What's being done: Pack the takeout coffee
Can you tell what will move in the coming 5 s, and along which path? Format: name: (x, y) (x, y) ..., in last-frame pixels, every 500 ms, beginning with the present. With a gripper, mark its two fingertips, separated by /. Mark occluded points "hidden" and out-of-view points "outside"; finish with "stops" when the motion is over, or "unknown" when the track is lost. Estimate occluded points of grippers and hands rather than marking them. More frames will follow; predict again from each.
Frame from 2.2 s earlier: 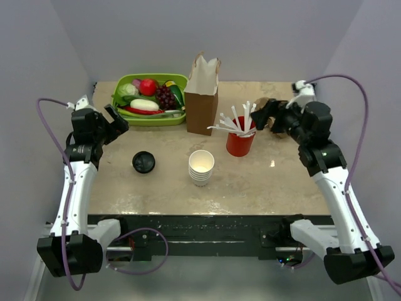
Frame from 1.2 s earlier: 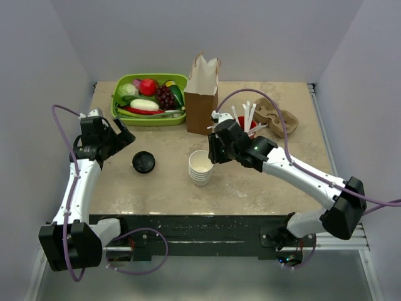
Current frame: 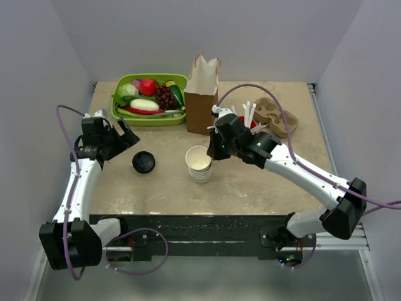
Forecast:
white paper cup: (199, 161) (208, 140) (240, 152) (236, 167) (235, 166) (241, 169) stops
robot's left gripper: (121, 150)/(138, 139) (120, 158)/(137, 146) (123, 165)/(136, 154) (128, 163)/(134, 158) (130, 164)/(132, 162) (132, 164)/(132, 164) (133, 164)/(133, 164) (132, 160)/(132, 160) stops
robot's right gripper: (209, 152)/(209, 152) (219, 131)/(219, 130) (254, 157)/(255, 157) (247, 164)/(248, 164) (246, 162)/(246, 162) (241, 161)/(255, 163) (242, 157)/(258, 159) (238, 154)/(254, 151) (180, 149)/(193, 141) (154, 151)/(164, 147) (154, 153)/(159, 151)

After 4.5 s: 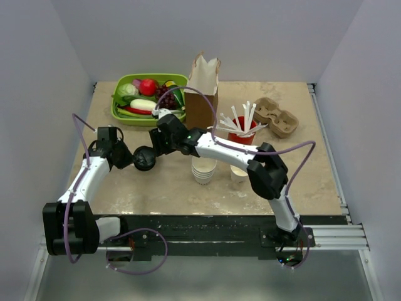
black cup lid: (145, 156) (145, 156) (145, 157) (145, 157) (147, 149) (163, 141) (185, 148) (187, 153) (186, 158) (186, 163) (184, 166)
robot's left gripper: (134, 160)/(134, 160) (134, 160)/(134, 160) (134, 160)/(134, 160) (133, 161)/(134, 160) (122, 162)/(140, 150) (137, 135)/(152, 132) (178, 140)/(183, 141) (181, 143)/(181, 143) (181, 153)/(181, 153) (181, 160)/(181, 160) (180, 162)/(180, 162)
robot's right gripper: (154, 151)/(164, 147) (154, 153)/(159, 151) (154, 154)/(157, 154) (156, 156)/(156, 156) (153, 146)/(153, 146) (176, 131)/(176, 131) (195, 141)/(195, 141) (196, 144)/(198, 142) (212, 169)/(216, 140) (200, 180)/(192, 159) (193, 178)/(187, 164)

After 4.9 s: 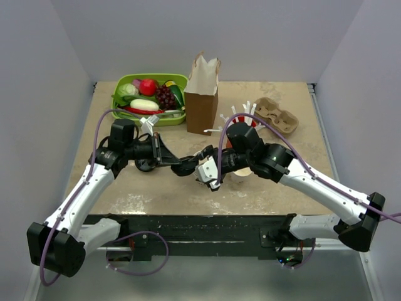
black cup lid: (185, 166) (184, 167) (183, 165) (198, 157) (250, 141) (257, 159) (252, 161) (251, 163) (250, 165) stops
robot's left gripper: (181, 162)/(181, 162) (180, 162)/(180, 162) (176, 161)/(182, 158) (163, 130)/(176, 128) (206, 141)/(222, 147) (226, 157)/(245, 164) (231, 155)/(250, 161) (231, 155)/(250, 160) (232, 155)/(251, 160) (232, 155)/(251, 160) (228, 162)/(247, 166)
robot's right gripper: (195, 179)/(188, 162) (187, 176)/(185, 169) (185, 171)/(185, 167) (197, 159)/(198, 156) (247, 135)/(249, 135) (257, 152)/(259, 152) (252, 155)/(253, 155) (252, 156)/(254, 157) (251, 159)/(253, 160) (250, 159)/(255, 162) (253, 160)/(259, 163)

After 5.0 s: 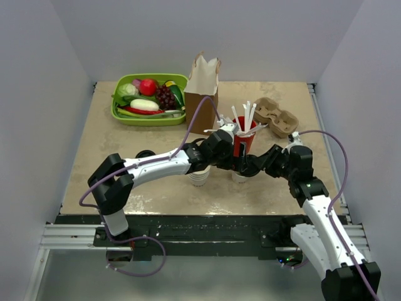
white paper cup: (242, 170) (242, 170) (242, 170) (242, 171) (241, 173) (241, 174) (240, 177) stops
black cup lid: (248, 166) (246, 166) (244, 167) (244, 167) (241, 170) (242, 171) (241, 174) (241, 175) stops
robot's left gripper: (228, 162)/(247, 166) (229, 161)/(247, 163) (232, 162)/(247, 164) (234, 163)/(243, 164) (232, 165)/(244, 166) (233, 166)/(242, 166) (229, 169)/(241, 170) (232, 172)/(239, 172) (229, 173)/(241, 174) (230, 177)/(240, 178) (232, 176)/(237, 176)
robot's right gripper: (253, 160)/(259, 163) (251, 162)/(259, 165) (248, 161)/(257, 164) (247, 160)/(255, 163) (245, 161)/(252, 164) (245, 162)/(251, 165) (244, 169)/(251, 172) (244, 170)/(249, 172) (245, 171)/(249, 173) (245, 172)/(250, 174) (247, 173)/(252, 175)

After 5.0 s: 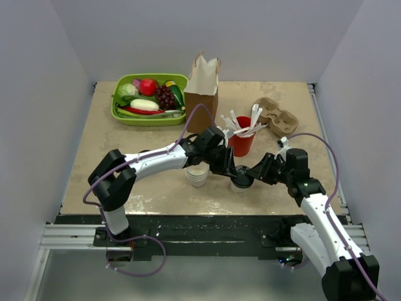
robot's left gripper: (231, 175)/(237, 176) (231, 175)/(238, 175) (227, 173)/(240, 174) (227, 172)/(241, 173) (228, 173)/(239, 174) (232, 173)/(238, 173) (227, 172)/(240, 174) (227, 165)/(243, 168) (226, 154)/(243, 159) (191, 130)/(212, 132) (158, 142)/(180, 139)
robot's right gripper: (247, 173)/(252, 175) (245, 170)/(251, 172) (245, 172)/(255, 175) (243, 173)/(253, 177) (244, 171)/(253, 174) (247, 173)/(251, 174) (246, 171)/(256, 174) (247, 161)/(260, 164) (250, 150)/(266, 151) (262, 128)/(282, 132) (272, 104)/(292, 112)

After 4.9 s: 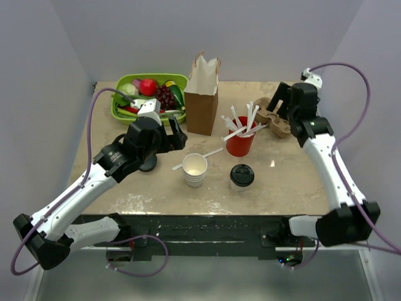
robot's left gripper: (164, 139)/(186, 137) (159, 146)/(181, 143) (162, 146)/(184, 143) (166, 147)/(187, 144) (166, 147)/(187, 144) (167, 147)/(188, 144) (168, 147)/(189, 144) stops
robot's right gripper: (273, 103)/(294, 111) (269, 109)/(284, 116) (270, 111)/(283, 118) (271, 109)/(281, 115) (272, 113)/(279, 117) (275, 111)/(282, 115) (275, 107)/(283, 111) (271, 114)/(281, 119) (271, 114)/(282, 119) (271, 112)/(281, 117) (273, 112)/(280, 116)

